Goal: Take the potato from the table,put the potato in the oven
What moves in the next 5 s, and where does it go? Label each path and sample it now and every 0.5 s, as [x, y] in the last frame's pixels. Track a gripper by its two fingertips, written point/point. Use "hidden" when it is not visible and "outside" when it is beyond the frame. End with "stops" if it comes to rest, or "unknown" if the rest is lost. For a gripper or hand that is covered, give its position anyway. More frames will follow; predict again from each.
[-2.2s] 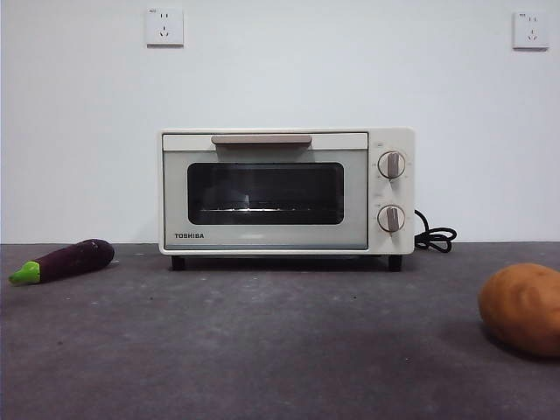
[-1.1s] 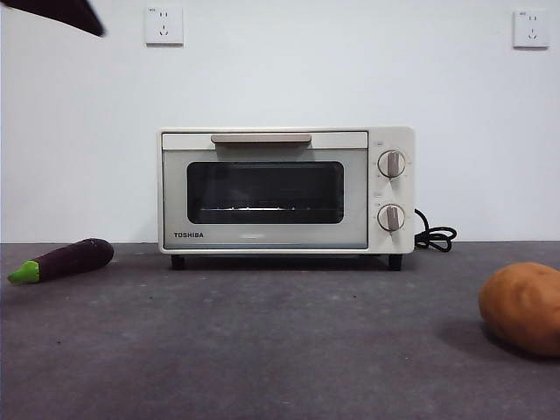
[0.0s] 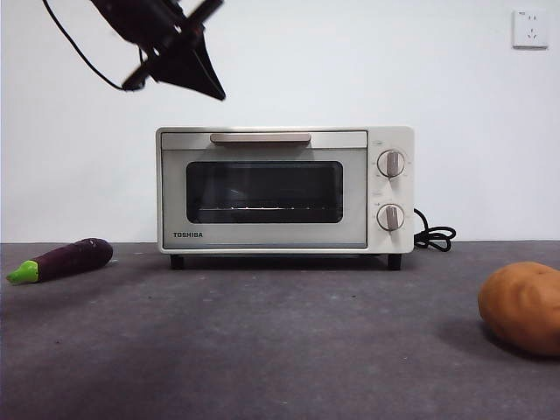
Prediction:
oven door with glass window: [265, 190] [265, 190] [265, 190] [263, 193] [260, 202] [260, 215] [259, 239] [259, 253] stops
left gripper: [221, 100]/[225, 96] [225, 132]/[230, 129] [225, 135]/[229, 132] [226, 145]/[230, 143] [209, 169]/[214, 168] [204, 203]/[209, 202] [206, 231]/[212, 230] [203, 230]/[209, 229] outside outside outside
right gripper: outside outside outside outside outside outside outside outside outside [437, 87]/[541, 123] [462, 224]/[552, 246]

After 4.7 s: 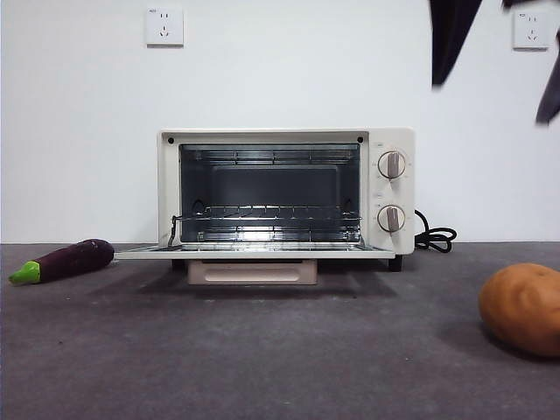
brown potato: [528, 310] [529, 310] [531, 302] [449, 147] [318, 110] [272, 146] [270, 167] [278, 169] [283, 180] [284, 190] [283, 193]
right gripper: [437, 87]/[541, 123] [474, 285]/[556, 300] [481, 339]/[558, 345] [402, 168]/[468, 187] [276, 115]/[325, 149] [236, 152]/[280, 180] [238, 176]/[281, 196] [248, 179]/[290, 196] [254, 190]/[295, 205] [255, 201]/[295, 216] [246, 197]/[303, 216]

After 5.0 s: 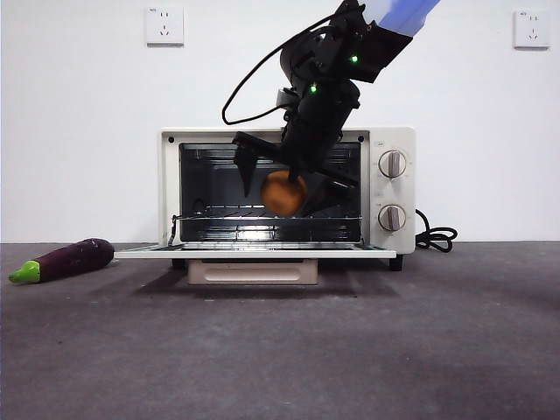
oven door with glass window: [259, 253] [259, 253] [259, 253] [259, 253] [259, 253] [259, 253] [260, 251] [263, 232] [264, 209] [265, 194] [266, 190]
left gripper: outside outside [40, 52]/[47, 48] [80, 205]/[86, 202] [94, 265]/[100, 262] [108, 282]/[113, 279] [116, 274]/[120, 271] [131, 252]/[135, 249] [146, 217]/[149, 214] [170, 176]/[173, 173] [177, 145]/[180, 142]
right gripper: [246, 197]/[302, 216] [253, 194]/[319, 209] outside outside outside outside outside outside outside outside outside

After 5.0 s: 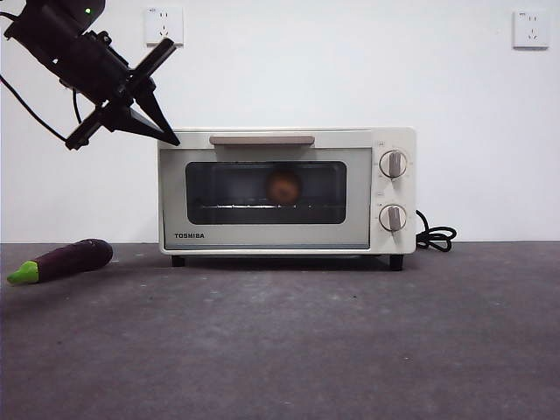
left gripper: [177, 145]/[180, 143] [178, 142]/[182, 139] [150, 77]/[154, 74] outside outside outside outside outside outside outside outside

